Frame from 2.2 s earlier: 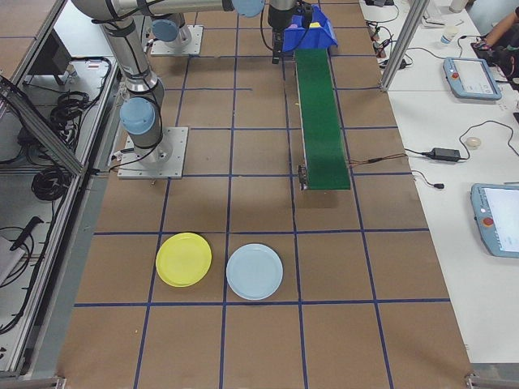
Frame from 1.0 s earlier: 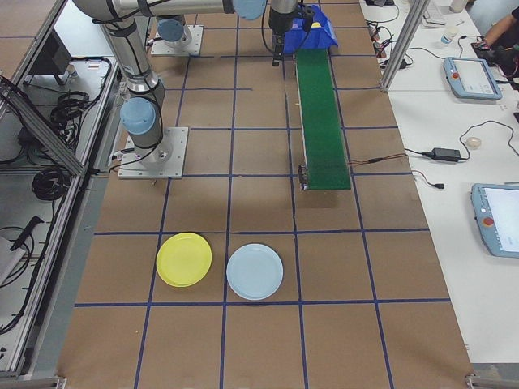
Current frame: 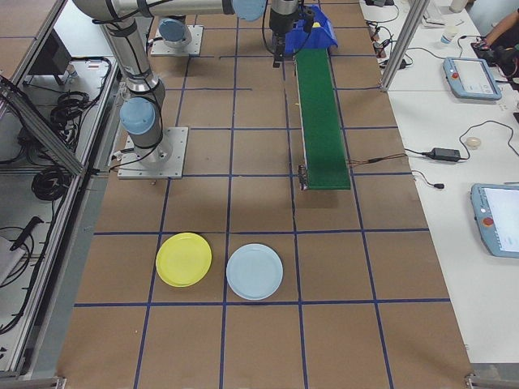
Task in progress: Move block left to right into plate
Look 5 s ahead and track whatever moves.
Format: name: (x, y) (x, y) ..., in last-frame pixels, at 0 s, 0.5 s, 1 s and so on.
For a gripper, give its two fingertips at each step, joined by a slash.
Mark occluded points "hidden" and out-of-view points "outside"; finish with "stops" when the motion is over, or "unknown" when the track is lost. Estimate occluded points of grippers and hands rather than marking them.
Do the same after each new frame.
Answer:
purple block: hidden hidden hidden hidden hidden hidden (316, 49) (317, 54) (318, 59) (319, 63) (320, 66)
robot's left gripper: (294, 19)/(295, 29) (291, 33)/(292, 38) (295, 31)/(295, 32) (306, 11)/(306, 13) (313, 16)/(314, 18) (316, 39)/(316, 42) (318, 43)/(317, 53) (315, 33)/(315, 44) (316, 11)/(318, 23) (323, 10)/(328, 20) (321, 21)/(326, 30)
robot's right gripper: (276, 50)/(276, 67) (276, 50)/(276, 67) (276, 50)/(276, 67) (276, 50)/(276, 68) (276, 50)/(276, 68) (277, 47)/(277, 65) (277, 47)/(277, 65) (277, 47)/(277, 65) (277, 47)/(277, 65) (293, 56)/(294, 74) (315, 67)/(316, 86)

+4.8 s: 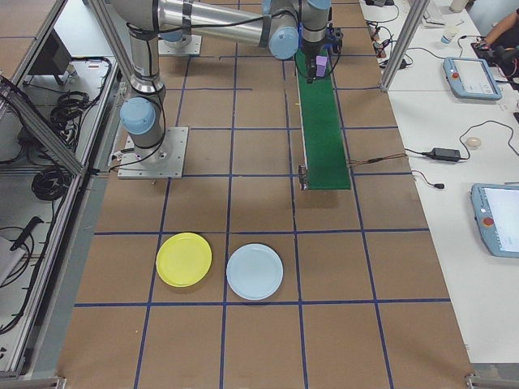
purple block: (320, 66) hidden hidden hidden hidden (322, 93) (323, 97) (324, 101) (314, 127) (302, 157) (285, 196)
yellow block: hidden hidden (315, 23) hidden hidden hidden hidden hidden hidden (315, 64) (316, 67)
robot's left gripper: (323, 17)/(329, 27) (317, 30)/(320, 35) (319, 27)/(320, 30) (319, 7)/(320, 10) (312, 14)/(312, 17) (314, 38)/(315, 42) (317, 42)/(318, 51) (318, 38)/(319, 49) (309, 8)/(310, 19) outside outside
robot's right gripper: (308, 64)/(309, 82) (325, 73)/(326, 92) (331, 77)/(332, 96) (330, 80)/(330, 98) (330, 80)/(329, 99) (331, 80)/(329, 99) (330, 81)/(328, 100) (330, 91)/(328, 105) (327, 112)/(328, 120) (319, 136)/(323, 144) (264, 214)/(270, 223)

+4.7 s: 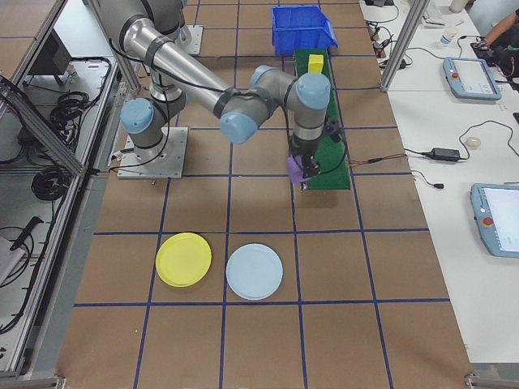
purple block: (298, 169) (277, 214) (257, 259) (252, 268) stops
yellow block: (315, 64) (316, 69) (317, 74) (318, 79) (319, 83) hidden (320, 99) (321, 103) (322, 109) (323, 116) (323, 122)
robot's right gripper: (299, 167)/(305, 175) (252, 236)/(259, 247) (248, 256)/(262, 277) (264, 235)/(278, 256) (295, 172)/(307, 191) (313, 114)/(318, 134) (321, 95)/(319, 116) (322, 93)/(318, 114) (323, 98)/(319, 119) (325, 100)/(321, 120) (323, 119)/(322, 129)

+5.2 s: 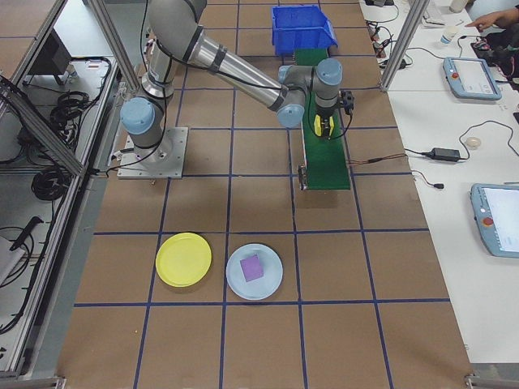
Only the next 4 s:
yellow block: (324, 125) (287, 169) (250, 213) (222, 238) (203, 243) (185, 249) stops
robot's right gripper: (323, 126)/(324, 132) (310, 153)/(313, 160) (270, 205)/(272, 213) (208, 237)/(209, 248) (188, 237)/(189, 264) (189, 237)/(190, 264) (253, 203)/(266, 224) (285, 141)/(298, 159) (273, 81)/(280, 100)

